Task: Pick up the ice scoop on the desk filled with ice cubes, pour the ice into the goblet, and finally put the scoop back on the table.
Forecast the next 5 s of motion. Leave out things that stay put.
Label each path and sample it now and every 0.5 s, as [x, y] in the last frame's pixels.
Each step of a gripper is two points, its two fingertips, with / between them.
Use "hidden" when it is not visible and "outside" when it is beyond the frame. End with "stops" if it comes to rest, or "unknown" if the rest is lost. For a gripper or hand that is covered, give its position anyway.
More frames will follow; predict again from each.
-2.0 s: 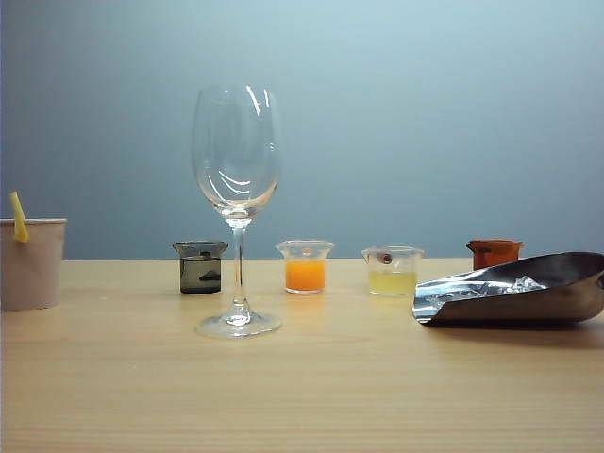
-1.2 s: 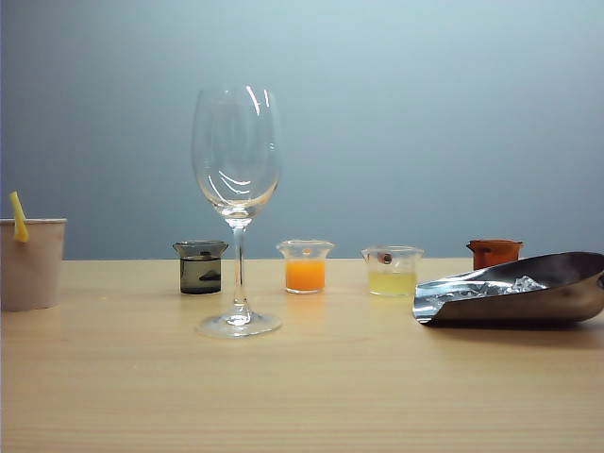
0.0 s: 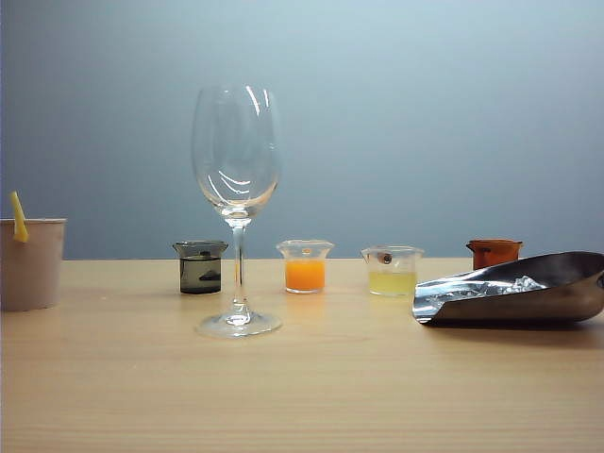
metal ice scoop: [521, 292] [521, 292] [521, 292] [521, 291] [520, 288] [520, 285] [517, 274] [499, 214] [458, 176] [437, 124] [407, 87]
clear ice cubes: [500, 293] [500, 293] [500, 293] [500, 292] [499, 290] [497, 289] [493, 276] [480, 212] hidden hidden hidden
right gripper: outside outside outside outside outside outside outside [596, 188]/[592, 170] [553, 166]/[554, 147] [526, 121]/[527, 98] [490, 91]/[492, 66]

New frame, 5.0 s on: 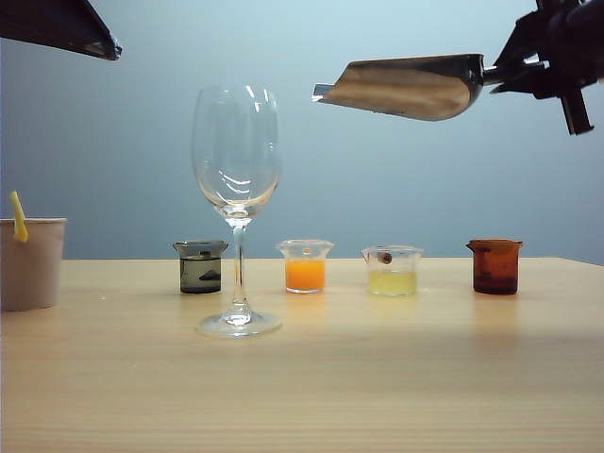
metal ice scoop: [409, 88] [378, 70] [362, 70] [356, 60] [352, 63] [350, 64] [349, 64] [350, 61] [356, 60] [408, 53] [503, 78]
left gripper: [115, 57]/[120, 50] [137, 42]/[142, 35] [146, 38]/[151, 31] [149, 47]/[153, 40] [149, 49]/[155, 42] [149, 49]/[154, 42] [149, 49]/[154, 42] [149, 49]/[154, 42] [150, 48]/[155, 41] [152, 42]/[157, 35] outside
right gripper: [491, 92]/[494, 67] [461, 78]/[463, 51] [447, 77]/[450, 50] [437, 58]/[437, 32] [432, 58]/[431, 32] [429, 58]/[428, 31] [428, 58]/[428, 31] [428, 53]/[427, 26] [434, 50]/[432, 25] [487, 34]/[484, 11] outside

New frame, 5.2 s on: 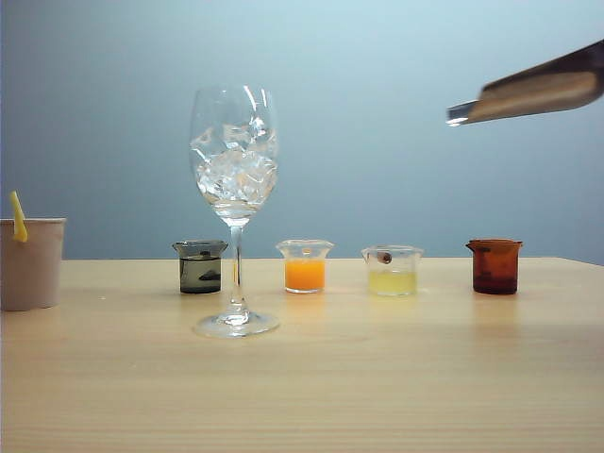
metal ice scoop: [540, 89] [593, 128] [602, 186] [602, 238] [602, 262] [602, 270] [602, 275] stops
left gripper: outside outside outside [172, 7]/[177, 1] [169, 8]/[175, 2] [168, 10]/[173, 4] [167, 13]/[172, 6] [166, 15]/[172, 8] stops

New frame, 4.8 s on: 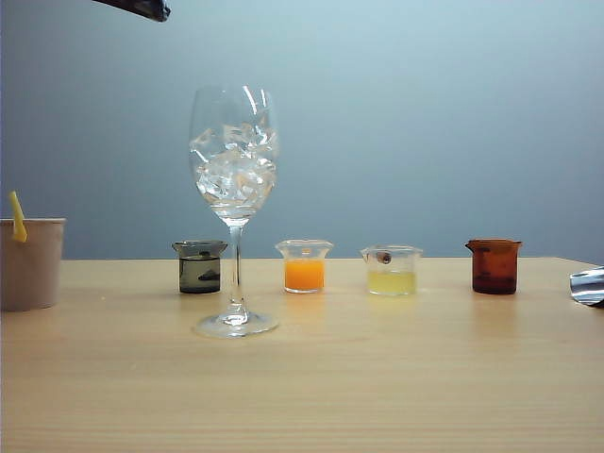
left gripper: [163, 19]/[169, 11] outside outside outside outside [19, 108]/[24, 100] [23, 208]/[29, 199] [22, 238]/[28, 228] [22, 264]/[28, 253] [0, 220]/[4, 214] outside
right gripper: outside outside outside outside outside [548, 176]/[548, 167] [566, 247]/[565, 237] [571, 279]/[569, 267] [576, 305]/[573, 293] [576, 263]/[574, 252] outside

